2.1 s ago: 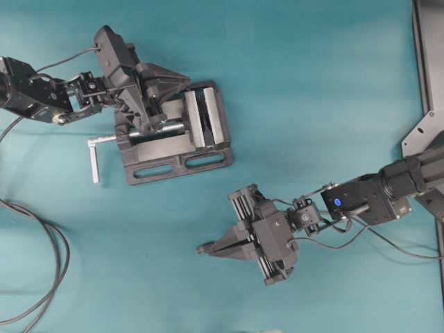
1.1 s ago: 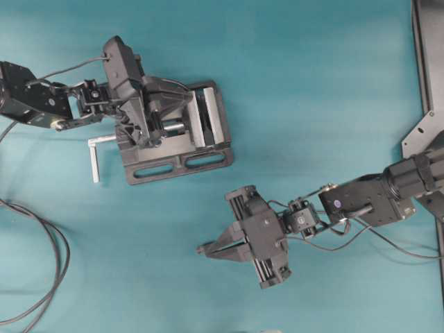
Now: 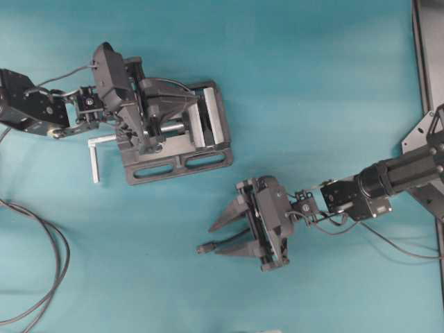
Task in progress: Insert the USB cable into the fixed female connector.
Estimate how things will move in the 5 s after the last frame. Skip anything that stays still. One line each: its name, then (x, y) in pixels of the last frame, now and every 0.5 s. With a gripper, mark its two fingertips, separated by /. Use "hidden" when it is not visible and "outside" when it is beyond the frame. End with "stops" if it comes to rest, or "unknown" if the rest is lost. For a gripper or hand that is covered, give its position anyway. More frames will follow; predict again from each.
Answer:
black USB cable plug: (205, 248) (205, 247) (203, 240) (203, 242) (200, 248) (206, 254) (214, 259) (222, 230) (211, 241) (219, 222) (219, 210)
left gripper: (198, 97)/(198, 100) (198, 104)/(198, 107) stops
right gripper: (208, 231)/(214, 253) (204, 230)/(208, 251) (205, 233)/(207, 244) (204, 235)/(206, 247) (200, 242)/(204, 255) (208, 247)/(211, 258) (217, 251)/(221, 262) (225, 226)/(224, 233) (215, 236)/(214, 246) (225, 220)/(220, 228) (225, 209)/(218, 216)

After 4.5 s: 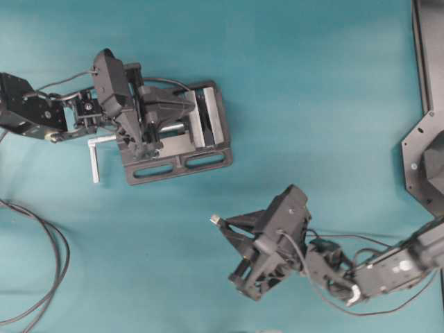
black USB cable plug: (219, 222) (219, 210) (219, 199) (218, 186) (218, 170) (218, 155) (217, 154) (211, 154) (211, 153) stops
left gripper: (195, 105)/(195, 108) (197, 104)/(197, 107) (198, 103)/(198, 106) (197, 101)/(197, 104) (186, 96)/(186, 99) (174, 92)/(174, 94) (171, 90)/(171, 93) stops
right gripper: (225, 220)/(220, 228) (225, 209)/(218, 216) (225, 199)/(217, 204) (225, 187)/(216, 191) (224, 172)/(215, 175) (223, 157)/(214, 160) (222, 156)/(214, 159) (216, 156)/(207, 158) (216, 154)/(207, 157) (216, 153)/(207, 155) (216, 150)/(207, 153)

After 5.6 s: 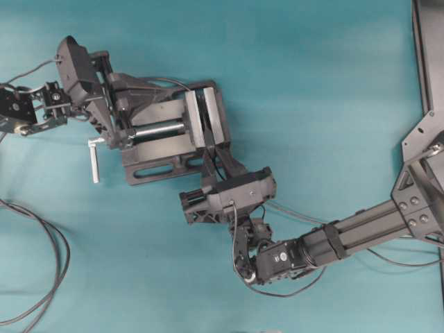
left gripper: (167, 89)/(167, 92) (167, 87)/(167, 90) (165, 87)/(165, 90) (164, 88)/(164, 91) (162, 89)/(162, 92) (162, 89)/(162, 92) (160, 88)/(160, 91) (149, 88)/(149, 90) (132, 101)/(132, 104) (117, 120)/(117, 122) (101, 128)/(101, 131)
right gripper: (215, 146)/(206, 148) (215, 145)/(205, 147) (215, 145)/(205, 147) (215, 145)/(205, 147) (216, 144)/(203, 148) (222, 156)/(203, 162) (240, 173)/(221, 180) (258, 168)/(241, 180) (271, 174)/(261, 193) (295, 178)/(292, 203) (313, 174)/(313, 198)

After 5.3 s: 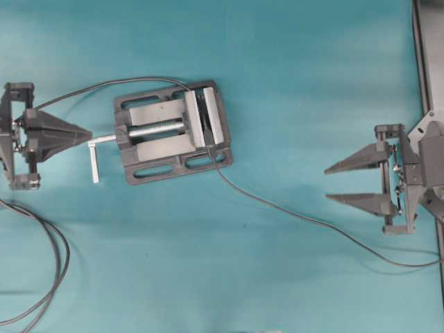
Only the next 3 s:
left gripper: (92, 133)/(92, 137) (61, 126)/(61, 130) (56, 127)/(56, 132) (55, 130)/(55, 135) (53, 135)/(53, 139) (51, 142)/(51, 146) (48, 145)/(48, 149)
right gripper: (324, 171)/(325, 196) (316, 110)/(313, 125) (309, 98)/(308, 103) (312, 125)/(312, 127) (317, 150)/(317, 152) (329, 163)/(329, 165) (340, 168)/(340, 171)

